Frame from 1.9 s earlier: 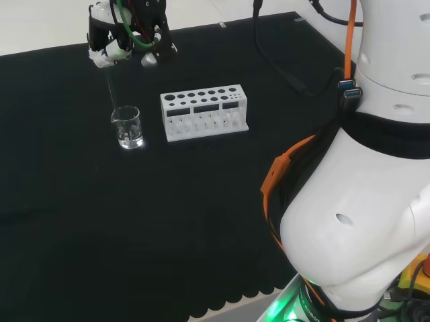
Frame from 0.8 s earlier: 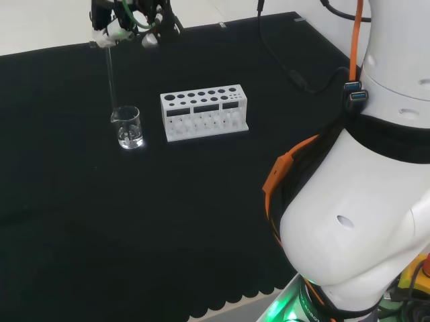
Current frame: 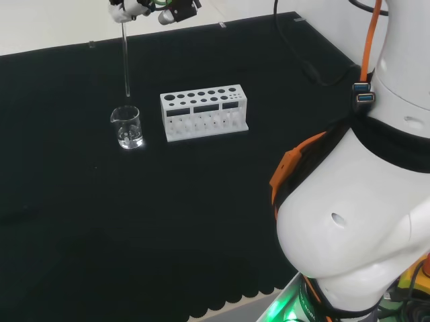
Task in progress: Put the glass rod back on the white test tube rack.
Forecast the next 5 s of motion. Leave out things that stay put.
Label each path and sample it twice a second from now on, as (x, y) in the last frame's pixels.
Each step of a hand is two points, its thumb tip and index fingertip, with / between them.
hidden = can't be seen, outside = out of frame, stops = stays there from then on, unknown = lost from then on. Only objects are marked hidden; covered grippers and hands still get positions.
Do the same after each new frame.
clear glass rod: (126, 53) (155, 44) (184, 34) (207, 28) (210, 37) (203, 39) (196, 42) (192, 46) (196, 51) (197, 54) (191, 55)
five-fingered robot hand: (122, 18)/(116, 12) outside outside outside (212, 4)/(208, 1) (205, 5)/(200, 1) (197, 8)/(192, 3) (191, 11)/(187, 6) (196, 18)/(190, 12) (197, 21)/(191, 15) (190, 22)/(184, 16)

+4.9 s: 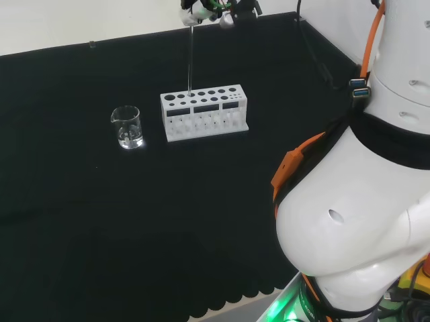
clear glass rod: (191, 55) (191, 56) (192, 57) (193, 60) (195, 67) (194, 72) (192, 76) (192, 80) (192, 83) (192, 87) (191, 89)
five-fingered robot hand: (190, 22)/(184, 16) (190, 23)/(184, 17) (191, 24)/(185, 18) (192, 27)/(186, 21) (194, 34)/(188, 28) (193, 39)/(187, 33) (190, 43)/(183, 37) (189, 47)/(183, 41) (190, 51)/(184, 44) (191, 55)/(185, 48) (195, 59)/(185, 45)

